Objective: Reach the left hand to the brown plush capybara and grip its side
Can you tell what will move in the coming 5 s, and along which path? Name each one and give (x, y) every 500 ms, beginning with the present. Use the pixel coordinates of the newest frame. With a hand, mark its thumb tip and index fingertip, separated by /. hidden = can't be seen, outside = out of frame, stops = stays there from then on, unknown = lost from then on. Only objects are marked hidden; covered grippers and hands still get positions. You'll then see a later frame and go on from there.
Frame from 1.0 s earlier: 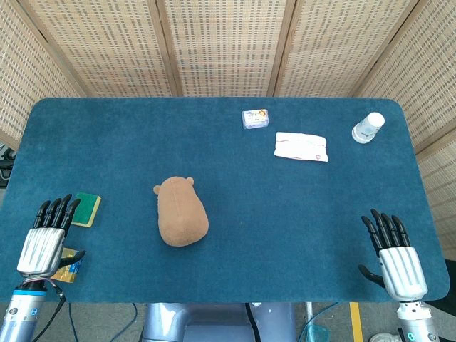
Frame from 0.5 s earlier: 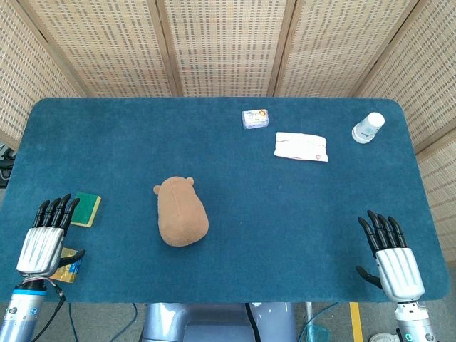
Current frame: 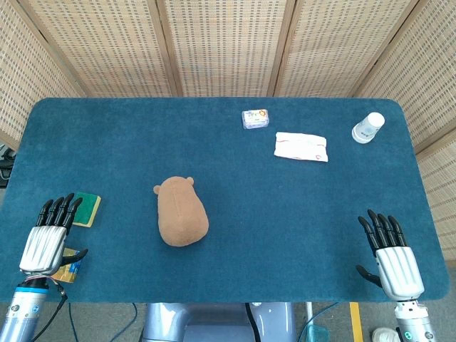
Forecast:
left robot hand: (88, 250)/(82, 198) (93, 234)/(87, 185) (112, 197)/(112, 175) (130, 192)/(131, 181) (139, 190)/(141, 182) (149, 192)/(150, 185) (152, 193)/(154, 187) (153, 194)/(155, 187) (158, 194)/(159, 185) (160, 191)/(161, 184) (160, 190)/(162, 184)
right robot hand: (356, 266)/(358, 217) (358, 263)/(361, 214) (361, 259)/(366, 210) (362, 258)/(366, 209) (363, 258)/(366, 209) (362, 258)/(366, 209) (363, 258)/(367, 209) (363, 257)/(367, 209) (360, 259)/(364, 210) stops

